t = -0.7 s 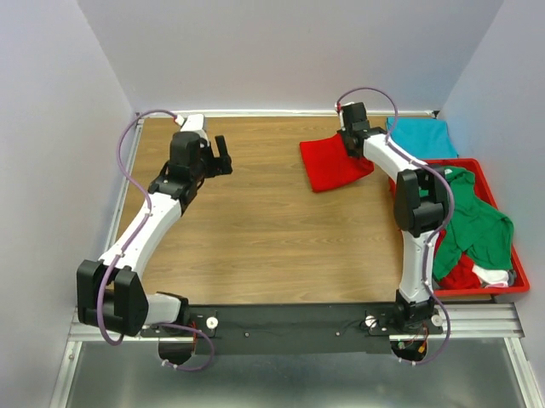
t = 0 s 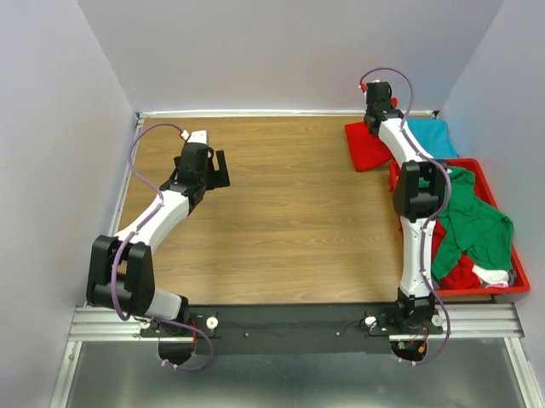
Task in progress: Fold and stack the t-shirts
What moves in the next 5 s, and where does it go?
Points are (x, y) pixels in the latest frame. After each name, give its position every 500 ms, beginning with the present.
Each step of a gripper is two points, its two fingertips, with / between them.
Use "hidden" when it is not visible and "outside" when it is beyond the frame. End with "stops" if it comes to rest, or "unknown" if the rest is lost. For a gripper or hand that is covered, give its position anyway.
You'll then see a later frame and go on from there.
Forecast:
folded red t-shirt: (374, 142) (385, 138) (394, 136) (399, 134) (405, 133) (411, 133) (416, 135) stops
robot's left gripper: (197, 179)/(223, 175) (197, 180)/(223, 176) (197, 180)/(223, 177) (197, 180)/(224, 177) (197, 180)/(224, 177) (197, 180)/(224, 177) (197, 180)/(223, 177) (197, 178)/(223, 176) (192, 170)/(220, 167) (174, 156)/(205, 152) (106, 182)/(141, 173)
robot's right gripper: (396, 124)/(396, 124) (408, 117)/(408, 117) (413, 110)/(413, 110) (416, 108)/(416, 108) (423, 105)/(423, 105) (436, 116)/(436, 116) (437, 126)/(438, 126) (441, 129)/(458, 127) (446, 110)/(474, 114) (443, 100)/(475, 113) (435, 158)/(470, 168)

